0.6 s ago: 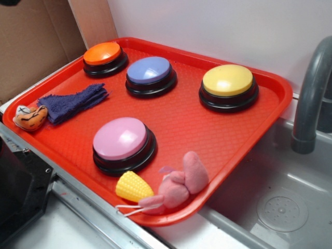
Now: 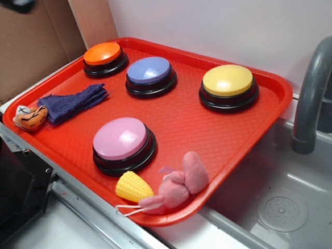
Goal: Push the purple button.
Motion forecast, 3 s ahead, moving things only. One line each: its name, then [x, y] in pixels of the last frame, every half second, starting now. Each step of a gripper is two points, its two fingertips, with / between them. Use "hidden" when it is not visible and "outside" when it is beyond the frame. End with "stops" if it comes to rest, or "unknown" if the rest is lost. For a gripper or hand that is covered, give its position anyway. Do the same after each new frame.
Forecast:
robot's right gripper: [12, 6]/[39, 18] [110, 33]/[139, 49] [117, 48]/[145, 59] [132, 64]/[160, 71] [127, 61]/[155, 70] [107, 31]/[135, 43] [95, 24]/[122, 37]

